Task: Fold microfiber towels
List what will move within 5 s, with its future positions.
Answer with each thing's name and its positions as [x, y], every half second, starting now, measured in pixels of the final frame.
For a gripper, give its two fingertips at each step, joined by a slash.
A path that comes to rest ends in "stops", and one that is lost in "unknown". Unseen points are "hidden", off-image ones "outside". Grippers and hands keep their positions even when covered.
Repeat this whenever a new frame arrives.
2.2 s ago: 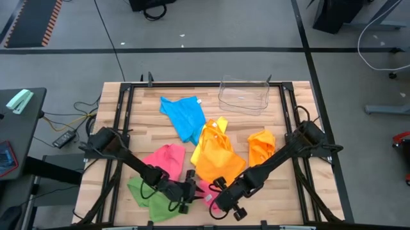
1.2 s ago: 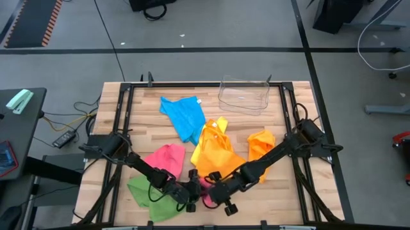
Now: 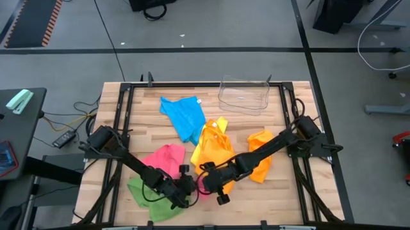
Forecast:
robot's left gripper: [198, 184]/[198, 187] [197, 184]/[197, 187] [196, 186]/[196, 189] [193, 190]/[192, 195] [199, 188]/[199, 192] [196, 187]/[196, 190] [196, 187]/[196, 190] [196, 186]/[196, 189] [196, 185]/[196, 188] [196, 184]/[196, 187] [196, 190]/[196, 193]
robot's right gripper: [204, 191]/[204, 190] [200, 189]/[200, 189] [200, 188]/[200, 186] [200, 187]/[198, 182] [198, 184]/[196, 179] [198, 184]/[195, 179] [208, 198]/[204, 193] [211, 204]/[208, 200] [203, 190]/[201, 187] [200, 185]/[198, 181] [200, 185]/[199, 181]

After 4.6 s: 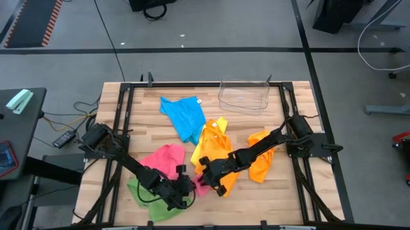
robot's right gripper: [200, 185]/[198, 181] [200, 185]/[199, 181] [200, 184]/[199, 181] [202, 185]/[200, 181] [202, 191]/[200, 188] [204, 201]/[202, 198] [202, 199]/[198, 193] [200, 194]/[195, 186] [203, 190]/[198, 178] stops

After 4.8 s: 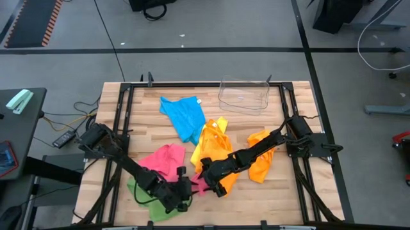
robot's right gripper: [203, 190]/[198, 178] [203, 190]/[198, 178] [203, 195]/[197, 182] [203, 203]/[195, 191] [199, 193]/[193, 180] [200, 192]/[194, 180] [205, 197]/[198, 185] [210, 188]/[202, 182] [206, 186]/[195, 184] [202, 183]/[192, 182] [199, 183]/[193, 182]

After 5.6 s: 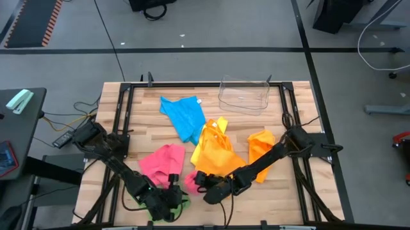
small pink microfiber towel: [193, 183] [201, 160] [226, 109] [236, 89] [238, 82] hidden hidden hidden hidden hidden [231, 96]
robot's left gripper: [188, 195]/[188, 200] [193, 186]/[193, 191] [201, 168]/[200, 171] [204, 157]/[204, 158] [202, 146]/[202, 147] [197, 140]/[197, 141] [196, 137]/[196, 138] [194, 140]/[194, 140] [193, 144]/[193, 145] [192, 145]/[192, 146] [196, 136]/[196, 136]
robot's right gripper: [196, 178]/[194, 178] [205, 154]/[204, 152] [231, 105]/[232, 103] [241, 88]/[242, 86] [240, 85]/[241, 83] [239, 89]/[240, 88] [243, 92]/[244, 90] [246, 88]/[247, 86] [236, 97]/[238, 95] [229, 100]/[230, 99] [230, 101]/[231, 100]

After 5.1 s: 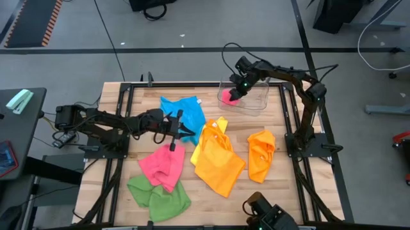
robot's right gripper: [230, 101]/[231, 100] [232, 103]/[233, 103] [230, 103]/[232, 103] [228, 103]/[231, 100] [228, 99]/[232, 95] [230, 99]/[235, 96] [228, 101]/[232, 98] [227, 102]/[234, 98] [233, 101]/[243, 99] [232, 92]/[242, 89] [224, 99]/[231, 93]

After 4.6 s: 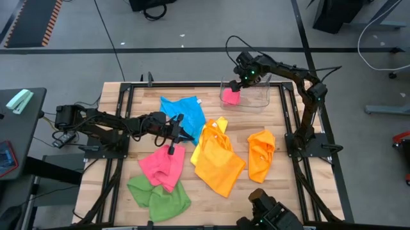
orange microfiber towel: [261, 155] [261, 155] [261, 155] [261, 155] [261, 155] [261, 155] [261, 155] [261, 155] [258, 152] [243, 142] [231, 145]
robot's left gripper: [195, 139]/[194, 140] [194, 139]/[194, 140] [194, 140]/[194, 140] [194, 140]/[194, 140] [194, 140]/[194, 141] [194, 140]/[194, 141] [194, 140]/[194, 141] [194, 140]/[194, 141] [195, 140]/[195, 141] [197, 142]/[197, 143] [203, 157]/[203, 159]
robot's right gripper: [232, 92]/[242, 88] [223, 101]/[229, 94] [223, 100]/[231, 96] [223, 96]/[232, 92] [224, 98]/[231, 91] [220, 117]/[223, 105] [246, 143]/[249, 129] [260, 140]/[262, 131] [249, 129]/[249, 128] [231, 114]/[231, 114] [217, 136]/[217, 136]

